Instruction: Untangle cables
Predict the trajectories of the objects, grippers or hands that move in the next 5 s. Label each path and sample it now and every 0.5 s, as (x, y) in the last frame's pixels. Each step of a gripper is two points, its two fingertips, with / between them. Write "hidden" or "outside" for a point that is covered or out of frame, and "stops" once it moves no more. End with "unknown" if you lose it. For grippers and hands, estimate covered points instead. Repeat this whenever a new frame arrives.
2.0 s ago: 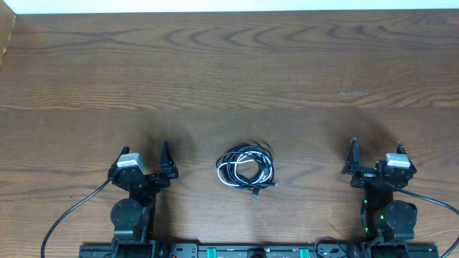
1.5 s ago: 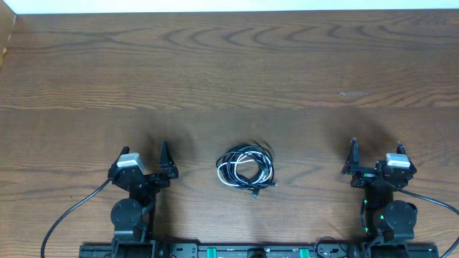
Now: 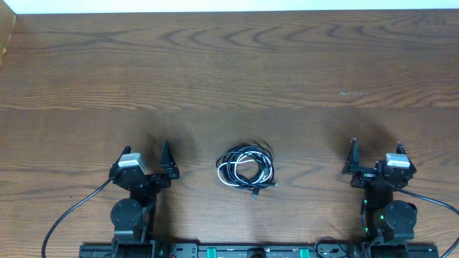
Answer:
white cable: (244, 170) (244, 170) (244, 170) (244, 170) (244, 170) (244, 170) (244, 170) (244, 161) (265, 164) (291, 169) (280, 145)
long black cable: (247, 166) (247, 166) (247, 166) (247, 166) (247, 166) (247, 166) (247, 166) (249, 158) (266, 138) (285, 116) (293, 106)
short black cable: (249, 171) (249, 171) (249, 171) (249, 171) (249, 171) (249, 171) (249, 171) (251, 164) (273, 165) (300, 169) (288, 148)
robot's left gripper: (130, 146)/(166, 143) (133, 136)/(170, 135) (159, 112)/(193, 115) (180, 122)/(213, 133) (195, 125)/(229, 142) (192, 121)/(227, 137) (183, 114)/(219, 128) (183, 115)/(219, 128) (200, 122)/(207, 125) (220, 109)/(239, 119) (230, 116)/(245, 125)
robot's right gripper: (354, 142)/(396, 146) (336, 142)/(374, 135) (321, 152)/(353, 144) (290, 158)/(314, 146) (252, 163)/(279, 145) (251, 156)/(279, 137) (255, 152)/(282, 134) (266, 143)/(266, 143) (266, 108)/(266, 108) (291, 100)/(291, 100) (317, 88)/(317, 88)

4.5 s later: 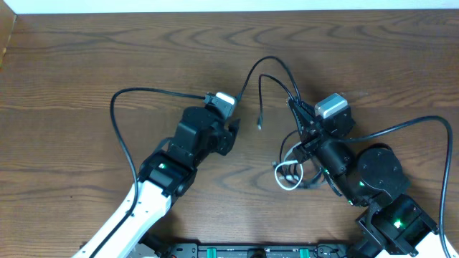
white cable: (291, 169) (280, 145) (293, 147) (292, 139) (282, 125) (244, 129) (220, 147) (232, 186) (235, 195) stops
long black cable: (285, 116) (293, 106) (302, 97) (305, 94) (302, 94) (297, 101) (277, 107) (275, 128) (278, 135) (280, 137) (281, 139)
short black cable: (300, 169) (288, 148) (300, 149) (298, 143) (289, 132) (235, 130) (194, 154) (266, 160) (286, 160) stops
robot's left gripper: (220, 109)/(239, 119) (230, 116)/(245, 125) (270, 119)/(282, 136) (298, 147)/(303, 176) (293, 144)/(294, 145) (208, 88)/(209, 89) (107, 79)/(109, 79) (107, 77)/(109, 77) (151, 83)/(174, 89) (163, 94)/(183, 101) (163, 94)/(183, 101)
robot's right gripper: (291, 100)/(291, 100) (317, 88)/(317, 88) (328, 80)/(328, 80) (321, 83)/(321, 83) (317, 92)/(317, 92) (396, 102)/(396, 102) outside outside (302, 128)/(341, 113) (268, 181)/(295, 159) (266, 182)/(273, 175)

